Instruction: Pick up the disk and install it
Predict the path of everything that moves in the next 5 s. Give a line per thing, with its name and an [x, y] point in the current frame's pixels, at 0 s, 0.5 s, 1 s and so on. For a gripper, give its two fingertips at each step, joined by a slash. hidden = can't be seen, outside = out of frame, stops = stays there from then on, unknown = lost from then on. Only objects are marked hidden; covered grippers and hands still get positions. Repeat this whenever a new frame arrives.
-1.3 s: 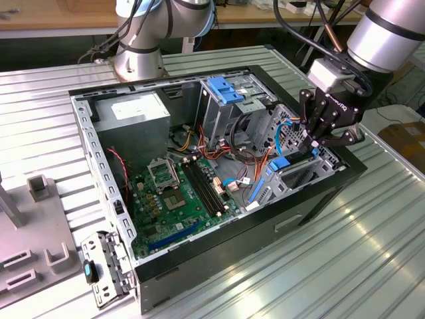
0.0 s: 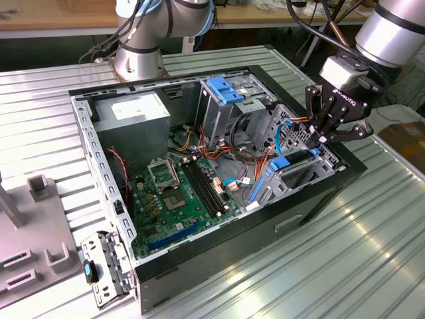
gripper: [313, 142]/[314, 143] [313, 137]/[313, 137] [311, 129]/[311, 130] [309, 123]/[309, 123] [308, 121]/[308, 122] [308, 121]/[308, 121] [312, 119]/[312, 120] [313, 119]/[313, 119] [313, 116]/[313, 116] [312, 114]/[312, 115] [309, 113]/[316, 115]

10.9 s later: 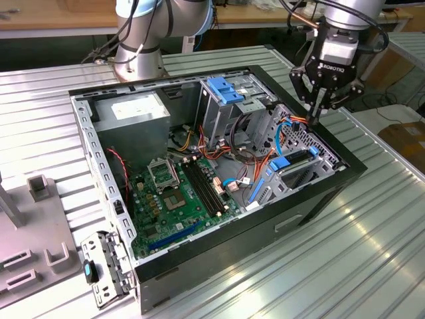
black SATA power connector: [311, 123] [310, 124] [309, 125] [308, 125] [308, 126] [308, 128] [307, 129] [304, 130] [304, 132] [307, 134] [306, 136]
gripper: [311, 118]/[314, 119] [310, 120]/[313, 121] [309, 120]/[312, 122] [308, 119]/[312, 121] [310, 122]/[314, 123] [310, 124]/[313, 125] [309, 125]/[312, 127] [307, 125]/[310, 127] [306, 126]/[309, 128] [309, 129]/[312, 131] [309, 132]/[312, 134]

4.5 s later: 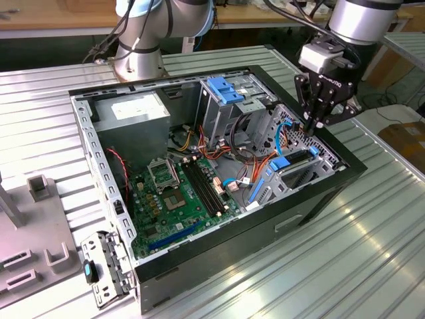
black SATA power connector: [307, 134] [306, 136] [305, 138] [304, 139] [303, 144] [302, 145] stops
gripper: [309, 129]/[312, 131] [309, 132]/[312, 134] [307, 132]/[310, 135] [304, 134]/[307, 136] [306, 140]/[309, 142] [304, 141]/[307, 143] [305, 143]/[307, 145] stops

